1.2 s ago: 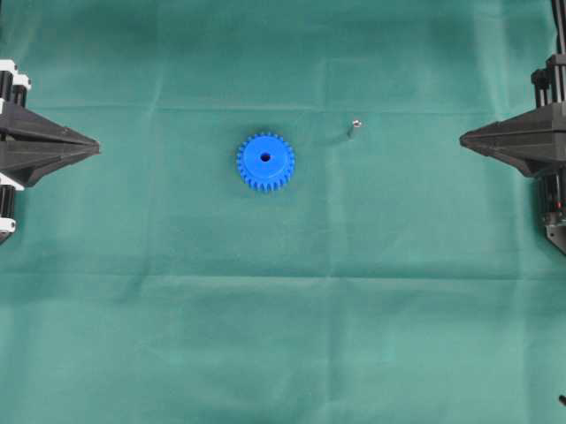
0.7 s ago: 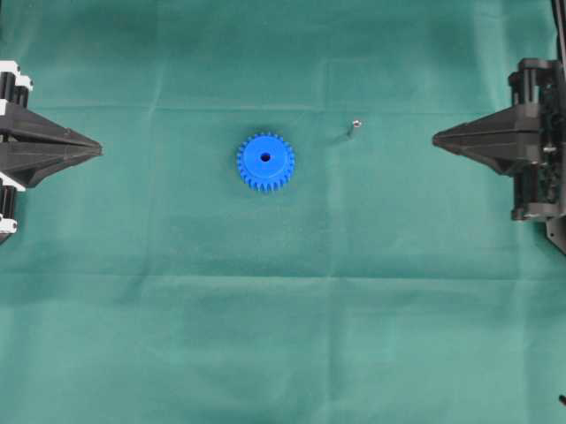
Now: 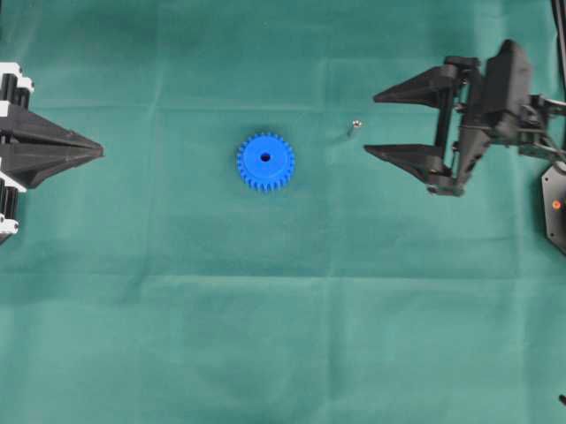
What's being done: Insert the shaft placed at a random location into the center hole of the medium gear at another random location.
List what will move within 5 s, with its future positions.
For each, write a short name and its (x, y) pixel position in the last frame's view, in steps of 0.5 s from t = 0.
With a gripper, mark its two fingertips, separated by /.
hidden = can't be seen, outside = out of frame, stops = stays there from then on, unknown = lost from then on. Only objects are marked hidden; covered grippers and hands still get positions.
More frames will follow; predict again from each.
small metal shaft: (355, 129) (355, 129) (355, 129) (354, 128) (352, 125) (350, 122) (349, 118) (295, 132) (262, 140) (259, 142) (262, 146)
right gripper: (373, 99)/(363, 148) (365, 107)/(358, 142) (357, 115)/(352, 136) (351, 120)/(348, 129) (351, 113)/(348, 123) (350, 108)/(347, 118) (349, 104)/(346, 115) (294, 119)/(291, 130) (262, 128)/(259, 139) (258, 131)/(255, 142) (259, 135)/(256, 146)

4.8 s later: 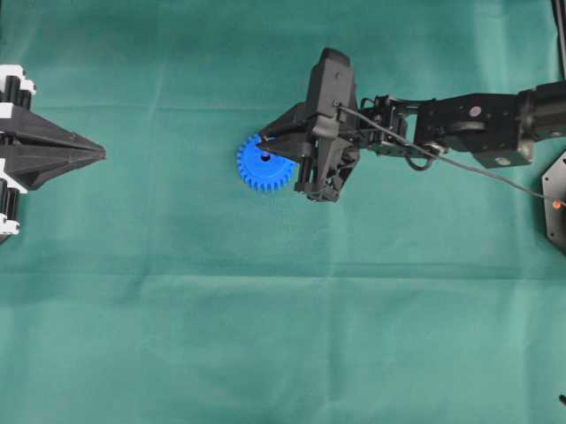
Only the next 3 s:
small metal shaft: (261, 145) (263, 148) (264, 152) (264, 155) stops
right gripper: (259, 133)/(256, 145) (259, 138)/(256, 148) (260, 142)/(256, 153) (262, 147)/(258, 157) (261, 147)/(257, 160) (261, 140)/(256, 168) (259, 125)/(251, 166)

